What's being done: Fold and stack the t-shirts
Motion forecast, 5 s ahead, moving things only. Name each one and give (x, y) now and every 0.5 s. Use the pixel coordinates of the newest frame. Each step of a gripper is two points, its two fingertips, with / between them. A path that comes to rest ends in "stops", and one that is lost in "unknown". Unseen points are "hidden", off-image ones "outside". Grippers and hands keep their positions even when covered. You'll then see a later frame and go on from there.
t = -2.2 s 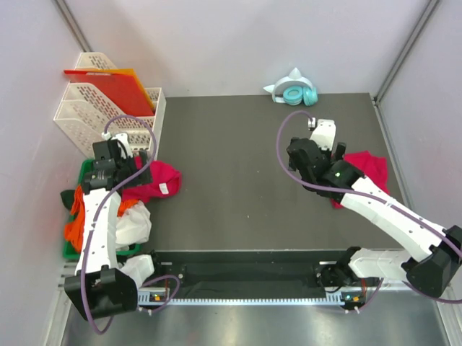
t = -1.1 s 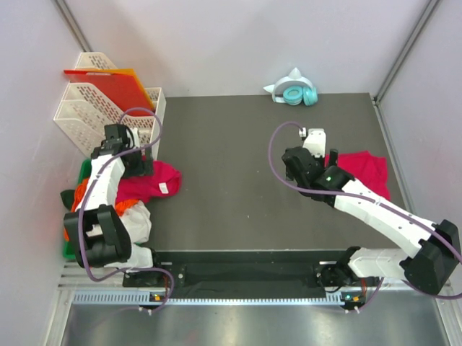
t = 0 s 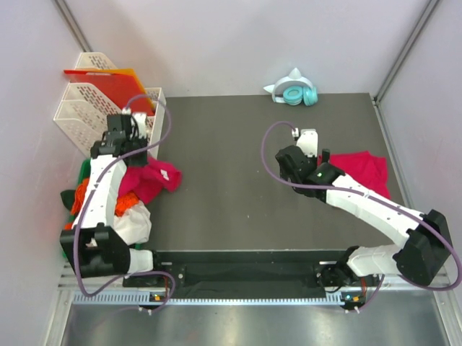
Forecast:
crumpled red t-shirt: (144, 177) (174, 147) (221, 129) (226, 122) (200, 137) (218, 138) (221, 136) (224, 133) (224, 131) (226, 134) (238, 139)
robot's left gripper: (145, 162)/(145, 162) (189, 102)/(189, 102) (220, 66)/(220, 66) (205, 82)/(205, 82) (209, 84)/(209, 84) (215, 84)/(215, 84) (220, 82)/(220, 82) (220, 80)/(220, 80) (213, 83)/(213, 83) (213, 93)/(213, 93) (215, 101)/(215, 101)
robot's right gripper: (291, 169)/(319, 169) (276, 160)/(304, 159) (277, 160)/(307, 161) (278, 152)/(308, 154) (263, 157)/(293, 156) (230, 177)/(255, 170) (219, 176)/(243, 168) (215, 185)/(237, 176) (233, 168)/(254, 165) (252, 156)/(255, 156) (276, 155)/(276, 155)

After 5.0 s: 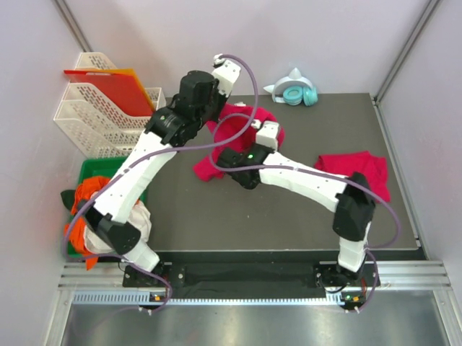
crumpled red t-shirt: (239, 140) (235, 148) (242, 144) (261, 142) (263, 144) (262, 144) (260, 145) (259, 143) (249, 138) (241, 133) (239, 132)
robot's left gripper: (216, 101)/(216, 101) (230, 121)/(230, 121) (214, 112)/(226, 116) (197, 131)/(211, 135) (213, 158)/(226, 163) (219, 169)/(232, 175) (230, 167)/(230, 168) (223, 146)/(223, 146) (199, 117)/(202, 117) (187, 130)/(204, 132) (187, 150)/(203, 152)
robot's right gripper: (278, 154)/(278, 154) (297, 141)/(297, 141) (313, 127)/(313, 127) (329, 114)/(329, 114) (310, 116)/(325, 120) (293, 124)/(310, 127) (289, 131)/(306, 133) (287, 135)/(303, 137) (286, 142)/(302, 144) (275, 156)/(290, 156) (271, 161)/(284, 159)

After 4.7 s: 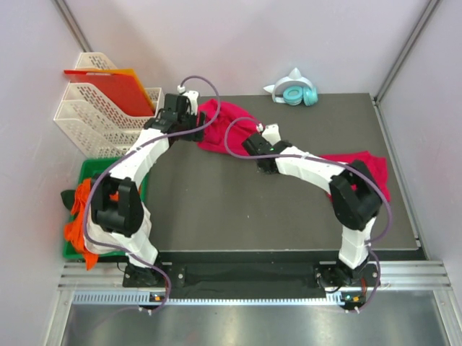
crumpled red t-shirt: (240, 132) (239, 132) (239, 132) (239, 132) (243, 129) (246, 129) (246, 130) (245, 129) (245, 128) (249, 128) (252, 129)
robot's left gripper: (186, 134)/(203, 136) (187, 153)/(203, 156) (187, 155)/(203, 157) (187, 157)/(202, 160) (187, 159)/(202, 161) (186, 161)/(201, 163) (186, 161)/(201, 163) (186, 161)/(201, 163) (187, 163)/(201, 165) (187, 164)/(201, 166) (195, 156)/(209, 157)
robot's right gripper: (273, 167)/(287, 165) (276, 159)/(286, 157) (276, 165)/(282, 165) (279, 165)/(279, 165) (301, 118)/(301, 118) (305, 131)/(309, 132) (286, 145)/(292, 145) (272, 145)/(282, 145) (278, 143)/(286, 143) (292, 140)/(292, 140) (290, 150)/(290, 150)

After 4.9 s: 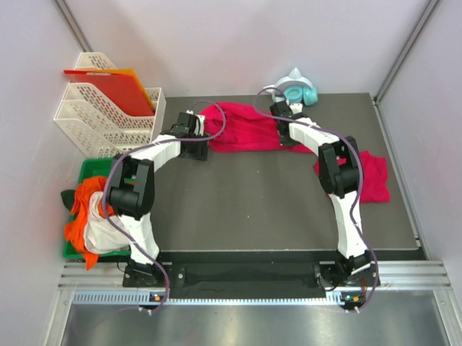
crumpled red t-shirt: (251, 129) (253, 130) (253, 131) (248, 134) (242, 141) (239, 150) stops
robot's left gripper: (192, 157)/(206, 159) (199, 145)/(213, 146) (199, 142)/(211, 141) (202, 146)/(202, 146) (188, 152)/(188, 152) (185, 167)/(185, 167) (192, 170)/(192, 170) (189, 163)/(195, 165) (184, 160)/(195, 162) stops
robot's right gripper: (292, 146)/(292, 146) (289, 152)/(289, 152) (289, 153)/(289, 153) (290, 155)/(290, 155) (291, 157)/(291, 157) (290, 153)/(290, 153) (282, 138)/(282, 138) (280, 138)/(290, 138) (275, 162)/(283, 162) (290, 180)/(299, 183) (279, 174)/(287, 178)

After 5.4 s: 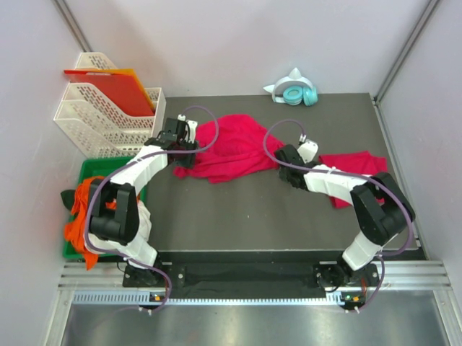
robot's left gripper: (182, 163)/(192, 166) (182, 163)/(192, 166) (181, 166)/(192, 169) (181, 166)/(192, 168) (182, 170)/(191, 171) (177, 162)/(186, 162) (170, 165)/(178, 164) (174, 173)/(182, 173) (178, 175)/(178, 175) (148, 116)/(148, 116) (131, 127)/(131, 127)
robot's right gripper: (285, 173)/(293, 177) (289, 172)/(297, 175) (288, 175)/(293, 177) (290, 175)/(290, 175) (292, 178)/(292, 178) (293, 179)/(293, 179) (292, 176)/(292, 176) (291, 177)/(291, 177) (291, 177)/(291, 177) (317, 125)/(317, 125) (348, 122)/(348, 122)

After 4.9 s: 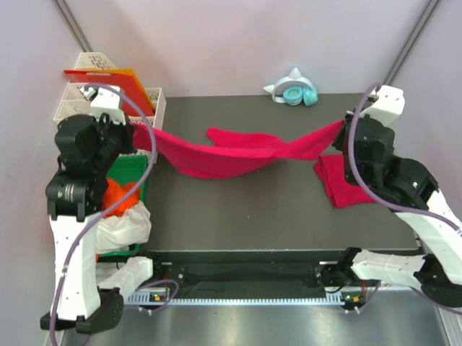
crumpled red t-shirt: (232, 151) (232, 172) (230, 176) (233, 160) (235, 150) (247, 118) (241, 131) (218, 179) (236, 180) (258, 150) (247, 99)
robot's left gripper: (133, 125)/(133, 125) (114, 129)/(114, 129) (134, 122)/(134, 122) (144, 106)/(144, 106) (153, 97)/(153, 97) (179, 43)/(179, 43) (162, 86)/(162, 86) (125, 129)/(125, 129) (164, 131)/(164, 131) (185, 91)/(185, 91) (176, 38)/(176, 38)
robot's right gripper: (347, 120)/(347, 120) (359, 112)/(359, 112) (366, 97)/(366, 97) (360, 63)/(360, 63) (334, 72)/(334, 72) (337, 28)/(337, 28) (330, 94)/(330, 94) (325, 113)/(325, 113) (356, 70)/(356, 70) (336, 43)/(336, 43) (345, 17)/(345, 17)

